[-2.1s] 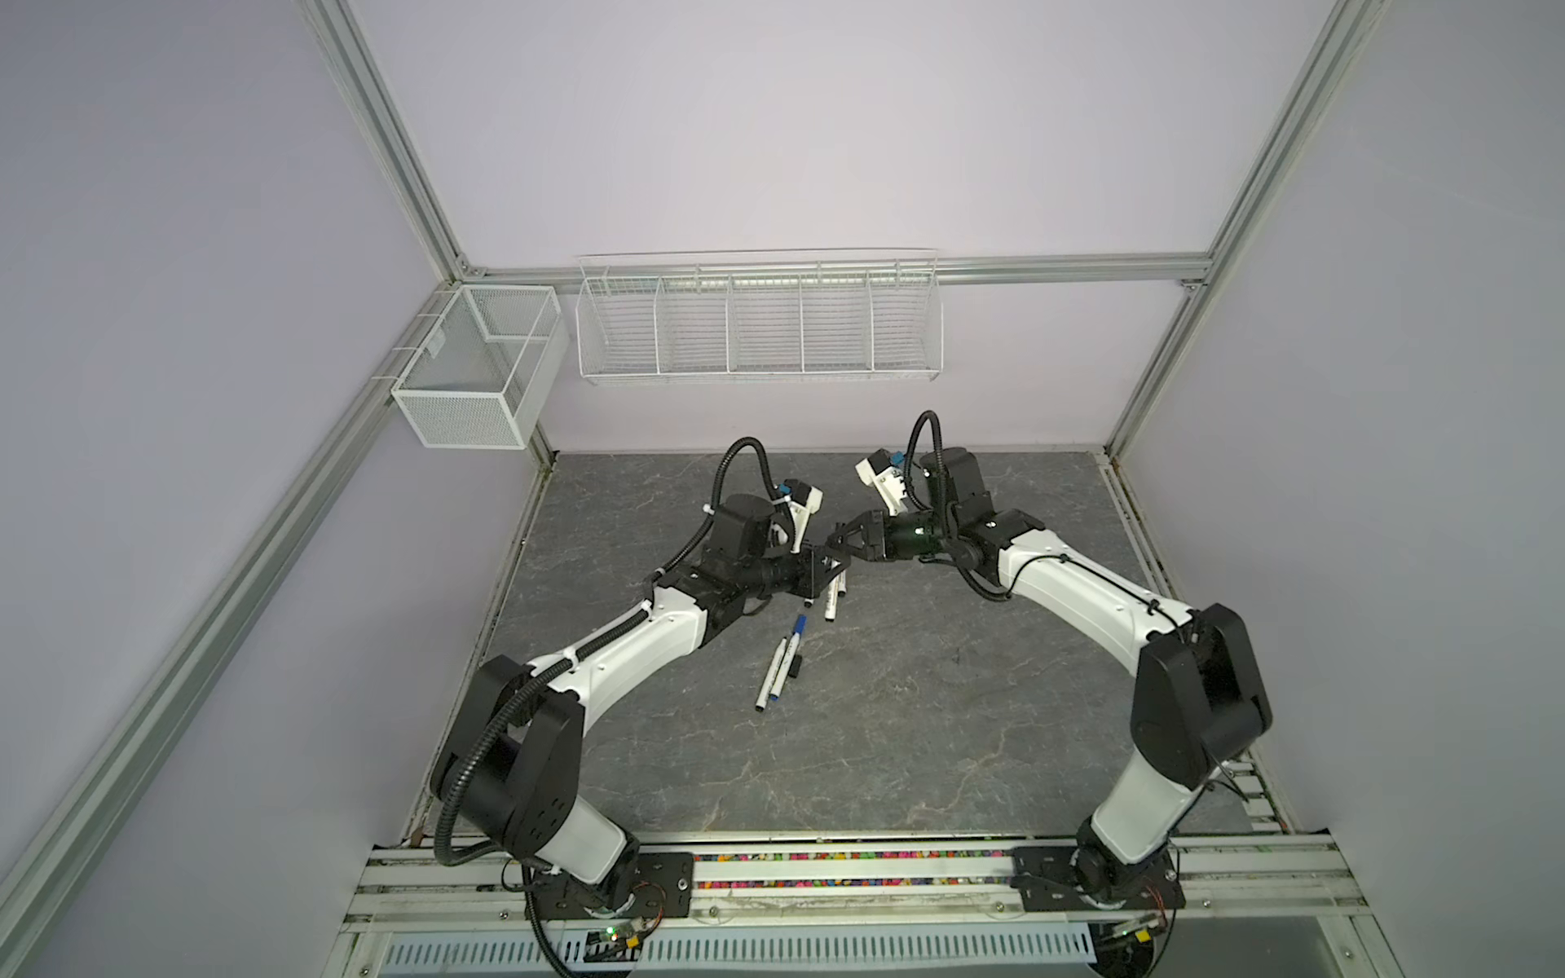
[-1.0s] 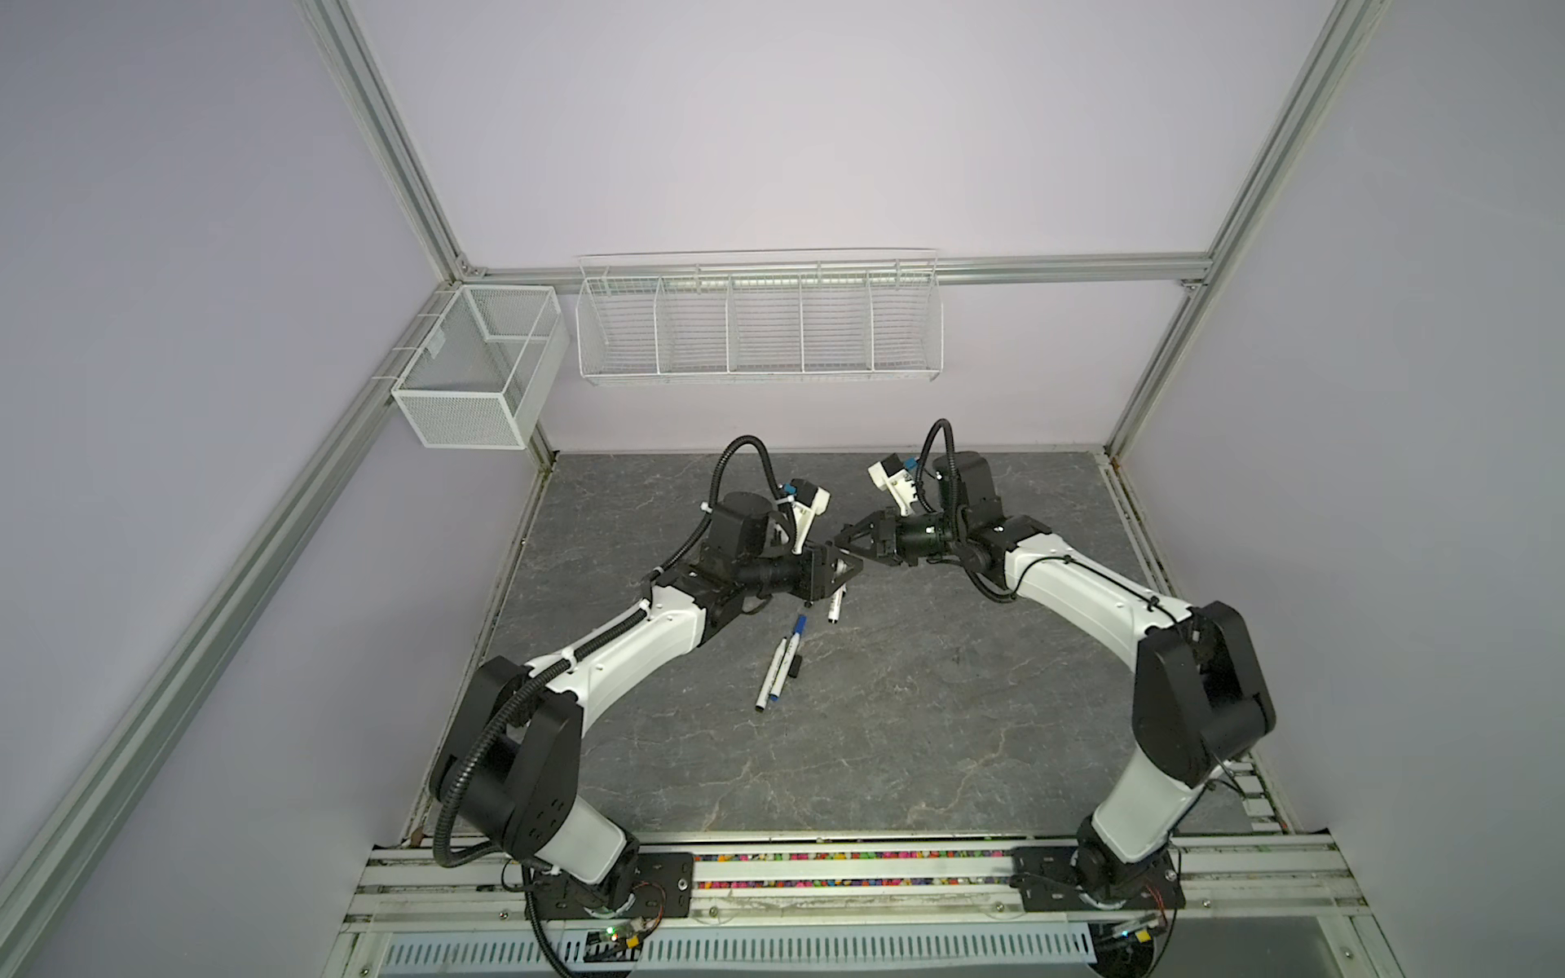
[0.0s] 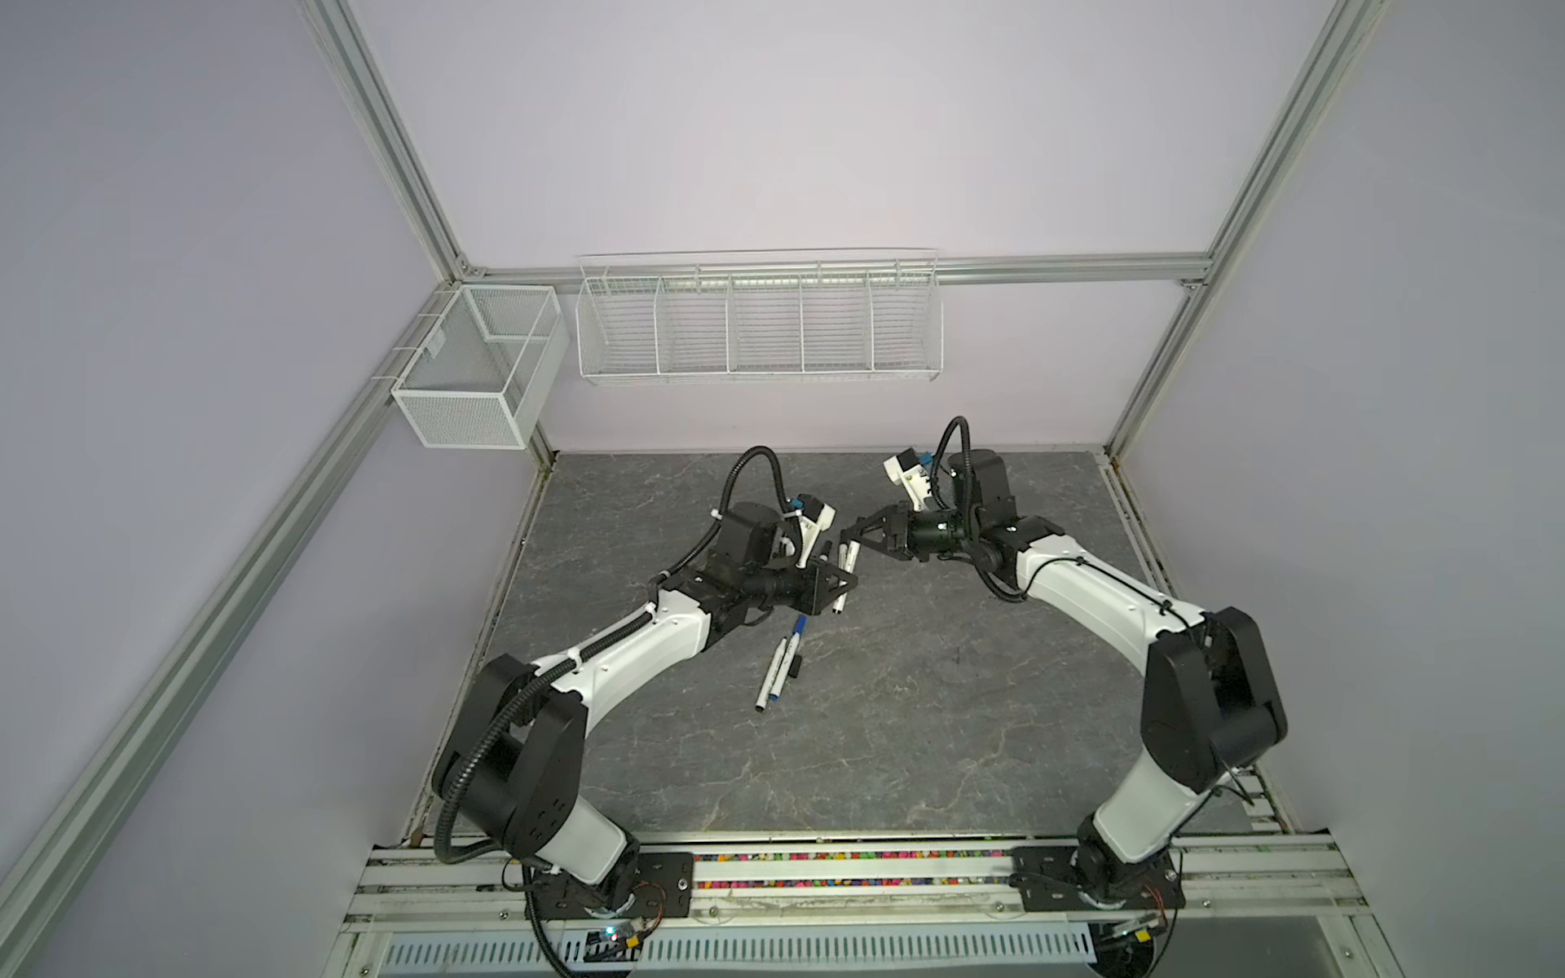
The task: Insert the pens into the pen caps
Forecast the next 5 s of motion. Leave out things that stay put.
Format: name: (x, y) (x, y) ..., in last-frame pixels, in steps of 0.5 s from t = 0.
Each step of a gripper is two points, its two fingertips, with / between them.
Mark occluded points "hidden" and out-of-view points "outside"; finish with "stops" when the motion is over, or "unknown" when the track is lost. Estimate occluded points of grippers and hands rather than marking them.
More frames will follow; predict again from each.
white pen with black cap: (849, 570) (859, 578) (861, 582) (859, 573) (857, 572) (851, 572) (843, 572) (838, 577) (850, 619) (865, 635) (864, 594)
robot's left gripper: (852, 583)/(854, 583) (862, 597)/(865, 599) (861, 596)/(865, 598) (858, 583)/(862, 584) (851, 574)/(855, 575) (848, 579)/(851, 580) (841, 574)/(845, 576) (837, 579)/(840, 580) (791, 492)/(793, 492) (781, 529)/(783, 529) (760, 604)/(761, 604)
robot's right gripper: (847, 533)/(851, 535) (851, 521)/(862, 527) (858, 527)/(861, 528) (854, 521)/(858, 522) (856, 517)/(859, 517) (842, 526)/(845, 524) (841, 525)/(844, 523) (827, 532)/(830, 530) (834, 606)/(837, 605) (847, 584)/(850, 585) (859, 554)/(864, 556)

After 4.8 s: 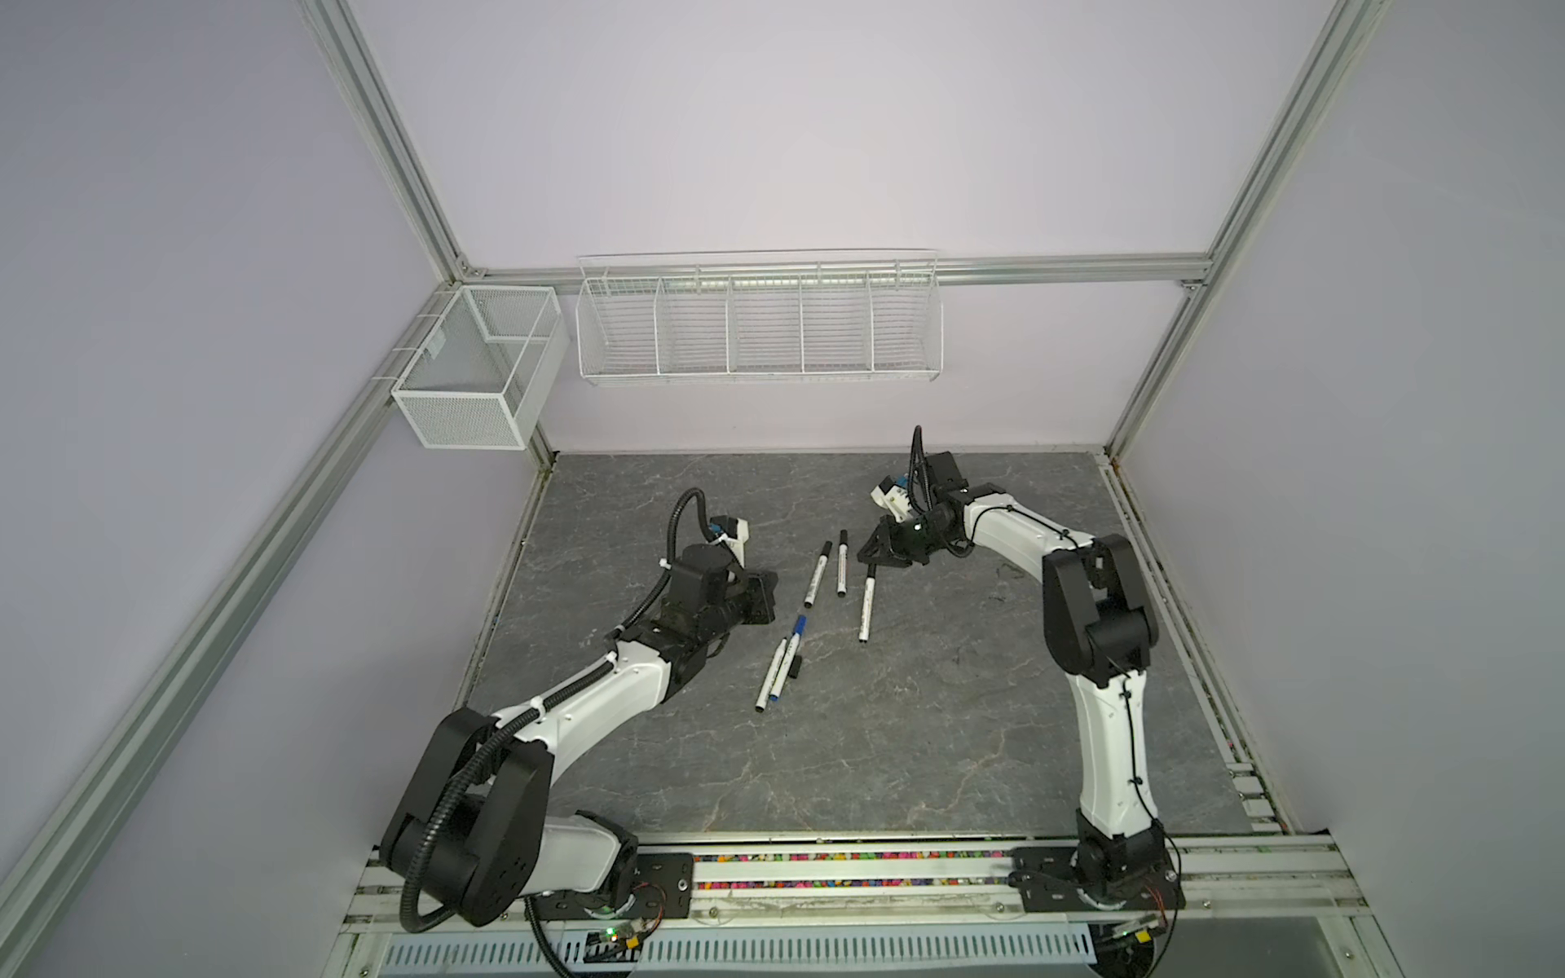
white pen with black tip: (773, 672) (773, 672) (773, 672) (771, 672) (768, 672) (780, 652) (795, 627) (809, 601) stops
robot's left gripper: (774, 578)/(775, 578) (756, 614)/(757, 614) (765, 635)/(774, 635) (768, 657)/(777, 657) (765, 671)/(776, 672) (761, 675)/(772, 676) (767, 654)/(772, 655) (810, 601)/(813, 601) stops
robot's right gripper: (859, 558)/(863, 559) (852, 532)/(865, 537) (863, 538)/(879, 544) (858, 561)/(875, 566) (858, 560)/(875, 565) (858, 557)/(874, 562) (853, 554)/(869, 558) (818, 563)/(833, 565) (801, 563)/(815, 564) stops

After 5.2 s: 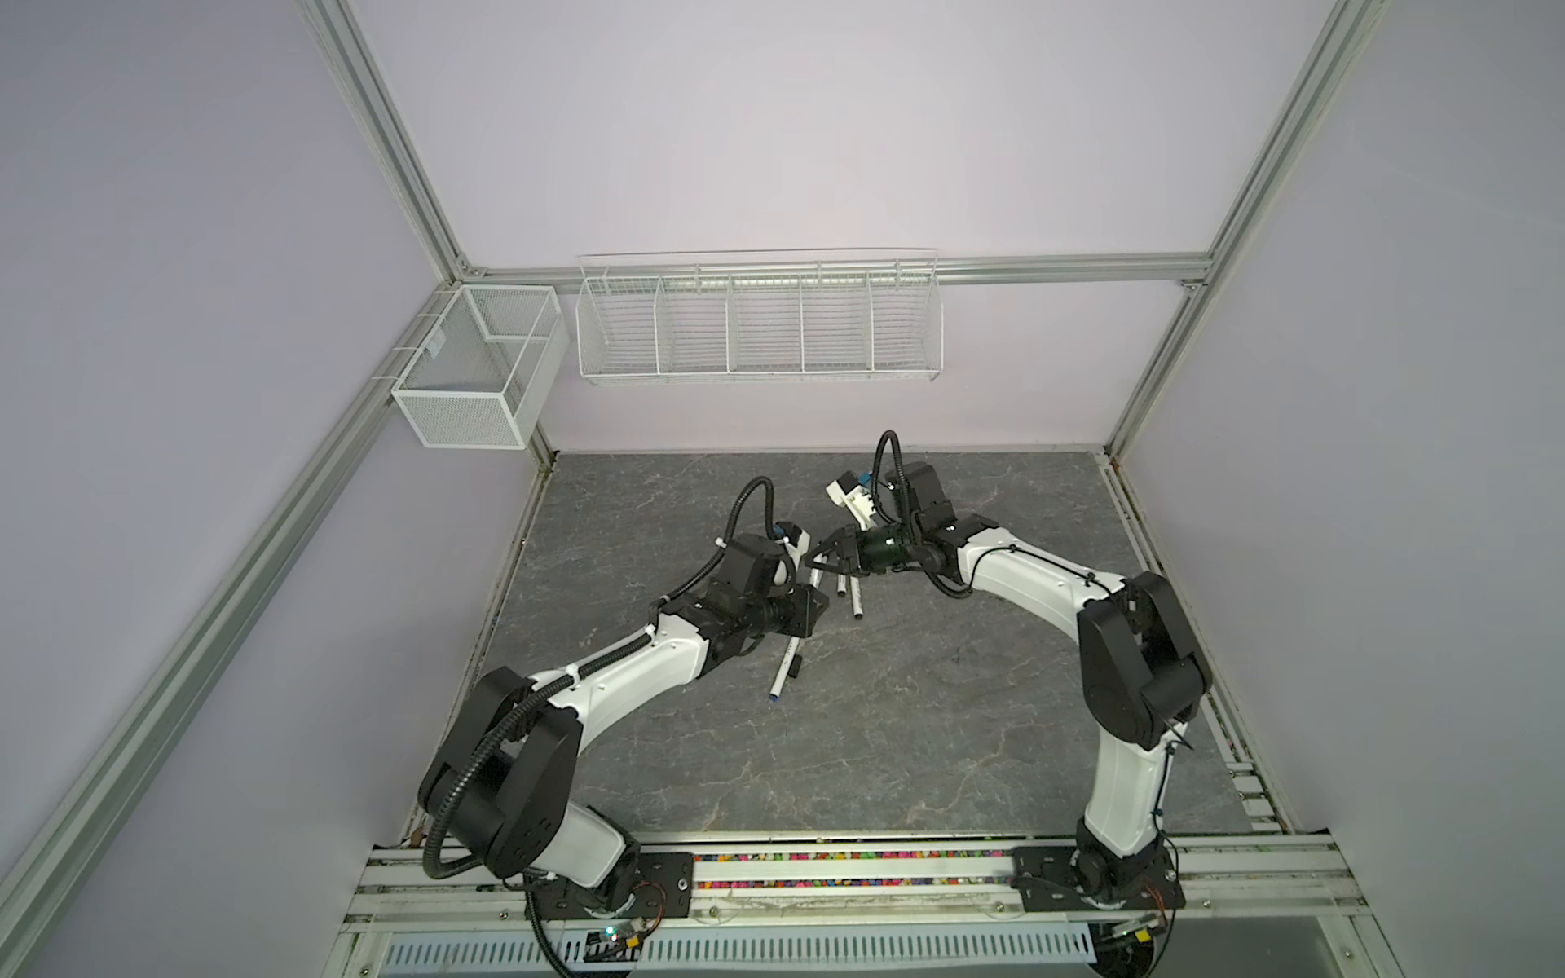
white pen with black tip: (812, 601) (787, 577) (704, 570) (700, 578) (702, 580) (708, 582) (722, 586) (766, 604) (798, 615) stops
black pen cap: (795, 665) (795, 665) (795, 665) (795, 665) (805, 662) (809, 660) (801, 651) (819, 585) (820, 550) (806, 550) (805, 556)
robot's left gripper: (815, 602)/(827, 604) (790, 596)/(796, 596) (715, 591)/(721, 590) (709, 600)/(715, 598) (711, 601)/(717, 599) (717, 604)/(723, 602) (727, 606)/(732, 605) (760, 614)/(765, 614) (805, 635)/(810, 636) stops
robot's right gripper: (806, 561)/(810, 561) (808, 586)/(824, 585) (795, 679)/(817, 662) (791, 673)/(813, 653) (813, 668)/(835, 647) (808, 664)/(828, 646) (802, 659)/(815, 646) (842, 618)/(848, 616) (812, 545)/(816, 545) (799, 550)/(803, 550) (799, 557)/(803, 557)

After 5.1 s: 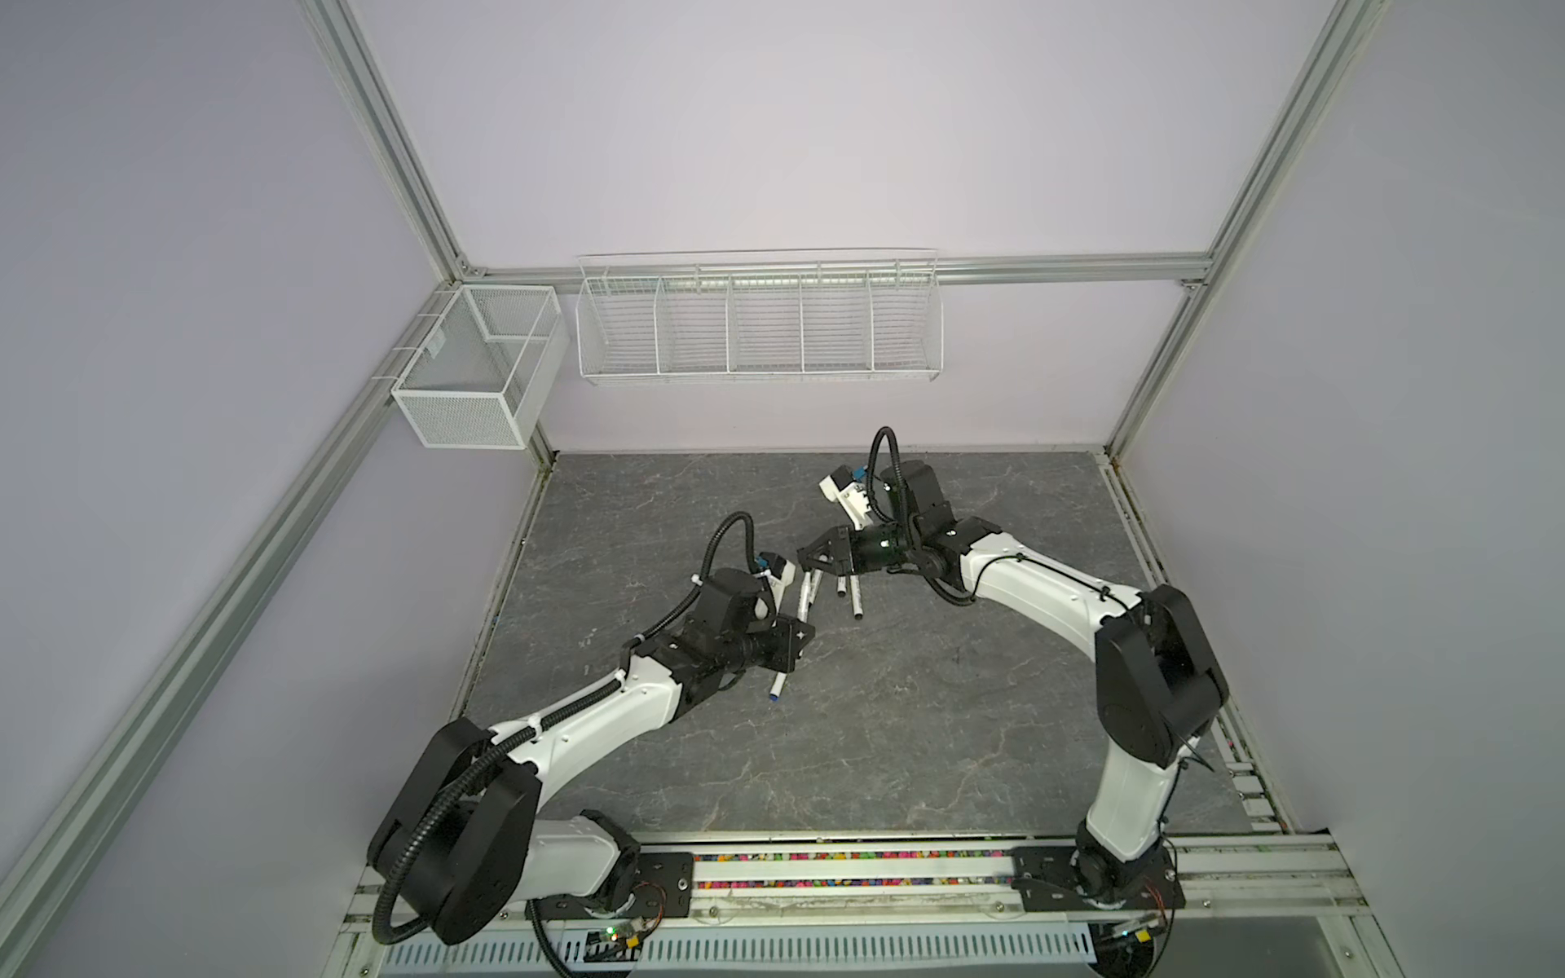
white pen with black tip: (802, 611) (802, 611) (814, 581) (822, 559) (811, 569) (806, 583) (809, 591) (808, 596) (804, 595) stops
black pen cap: (805, 557) (807, 560) (812, 533) (816, 513) (810, 523) (809, 537) stops
robot's left gripper: (806, 631)/(811, 633) (806, 627)/(811, 628) (825, 582)/(829, 583) (828, 565)/(833, 567) (809, 542)/(814, 544) (811, 593)/(816, 595) (816, 598)/(821, 600) (815, 606)/(820, 609) (816, 616)/(821, 618) (817, 611)/(822, 614) (808, 599)/(812, 600)
robot's right gripper: (799, 558)/(803, 558) (800, 562)/(804, 561) (810, 523)/(814, 522) (813, 526)/(817, 523) (811, 566)/(821, 561) (834, 515)/(846, 510) (801, 531)/(810, 527) (806, 542)/(811, 541) (813, 551)/(817, 550) (814, 553)/(818, 552) (803, 544)/(807, 542)

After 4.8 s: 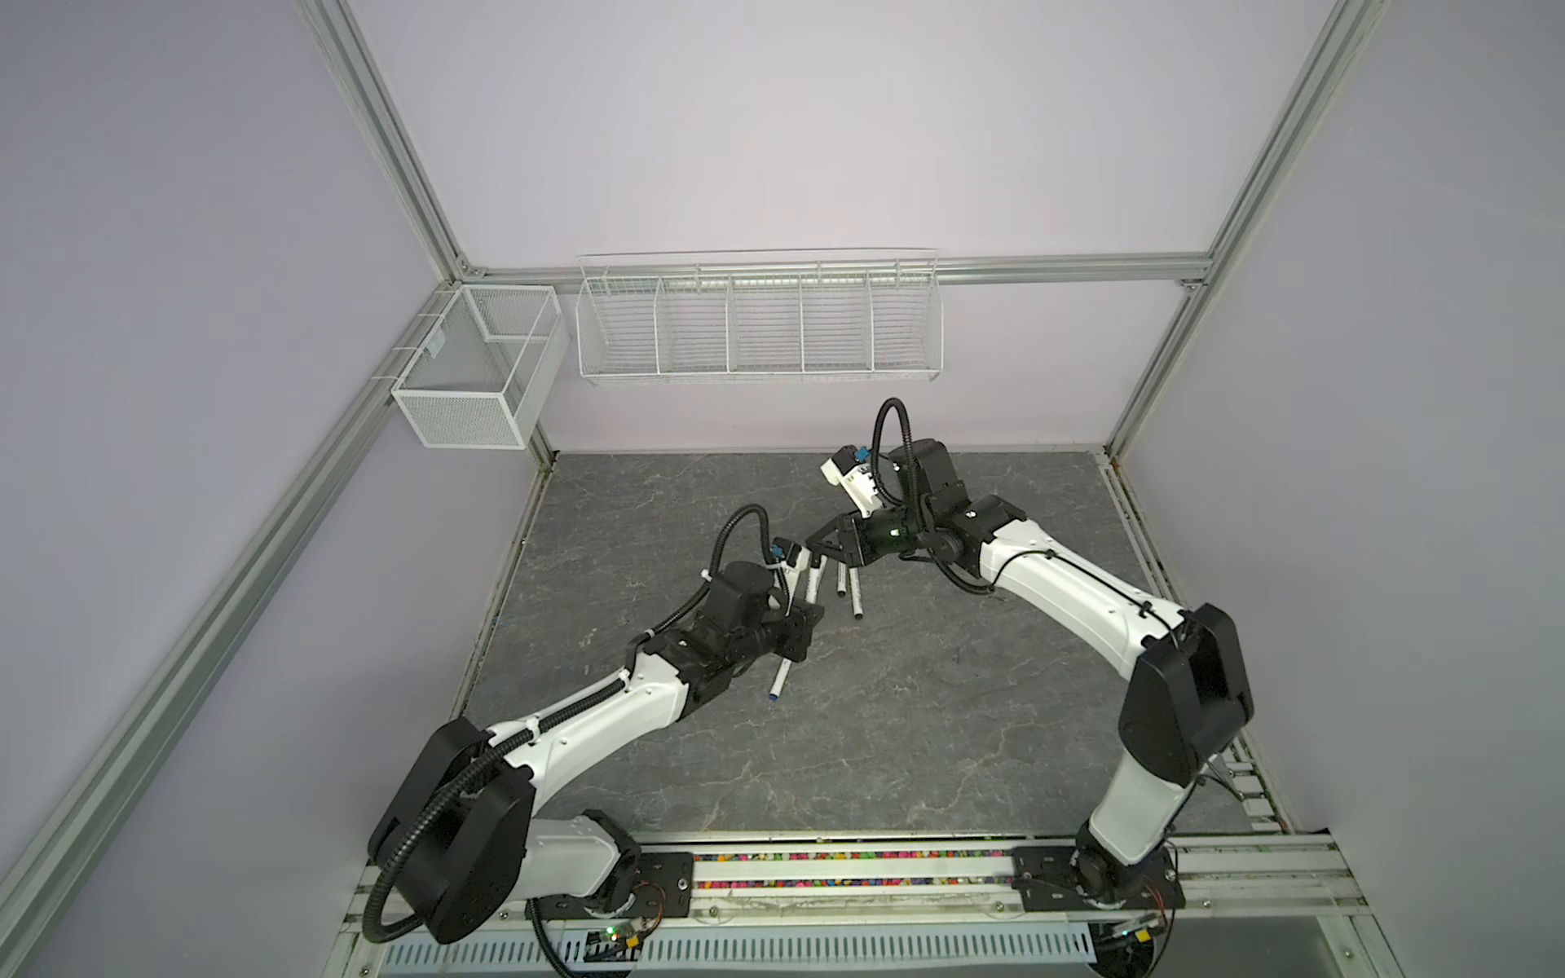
black pen cap: (809, 543) (798, 550) (787, 557) (801, 565) (814, 572) (814, 565) (809, 558) (816, 552) (800, 537) (782, 526) (787, 527)
robot's left gripper: (813, 605)/(818, 606) (800, 596)/(804, 598) (791, 591)/(796, 592) (804, 587)/(809, 588) (802, 607)/(807, 608) (802, 599)/(807, 601) (801, 590)/(806, 591) (804, 586)/(809, 588) (796, 561)/(801, 562) (779, 547)/(783, 547) (781, 566)/(799, 563)
robot's right gripper: (808, 549)/(813, 547) (797, 546)/(801, 543) (781, 558)/(786, 554) (802, 550)/(806, 547) (806, 573)/(809, 570) (806, 570)/(809, 567) (807, 561)/(810, 558) (809, 555)/(812, 552) (822, 557)/(835, 557) (847, 529)/(863, 532) (851, 539)/(866, 542)

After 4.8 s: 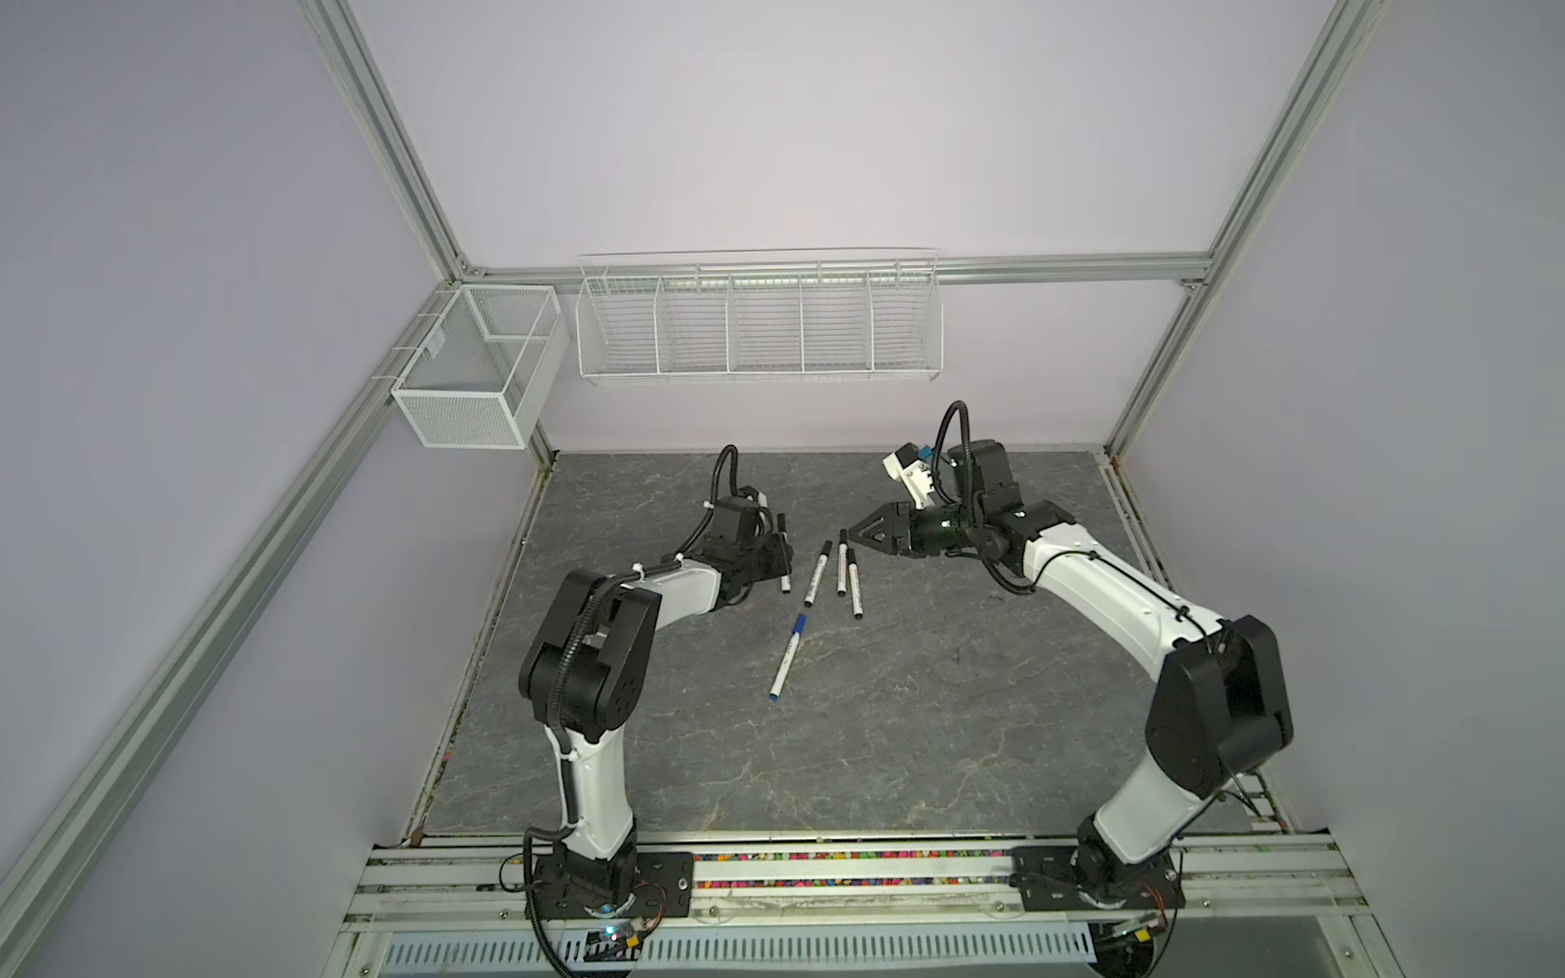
black pen cap: (780, 523) (796, 533) (799, 541) (798, 543) (805, 547) stops
white pen with blue cap: (787, 655) (787, 655) (787, 655) (787, 655) (787, 655) (787, 655) (787, 655) (787, 656) (787, 660) (800, 620) (795, 592)
robot's left gripper: (786, 554)/(792, 553) (781, 571)/(807, 565) (782, 576)/(808, 571) (786, 576)/(811, 571) (788, 574)/(813, 569) (790, 572)/(809, 567) (770, 586)/(794, 582) (774, 656)/(802, 663) (777, 670)/(789, 674) (787, 665)/(791, 666) (797, 619)/(801, 620)
robot's right gripper: (849, 535)/(865, 538) (852, 543)/(868, 545) (824, 545)/(837, 549) (791, 548)/(800, 550) (793, 550)/(802, 553) (800, 553)/(809, 555) (800, 540)/(809, 541) (819, 564)/(829, 565) (821, 563)/(830, 563) (824, 574)/(837, 575) (806, 579)/(822, 577)

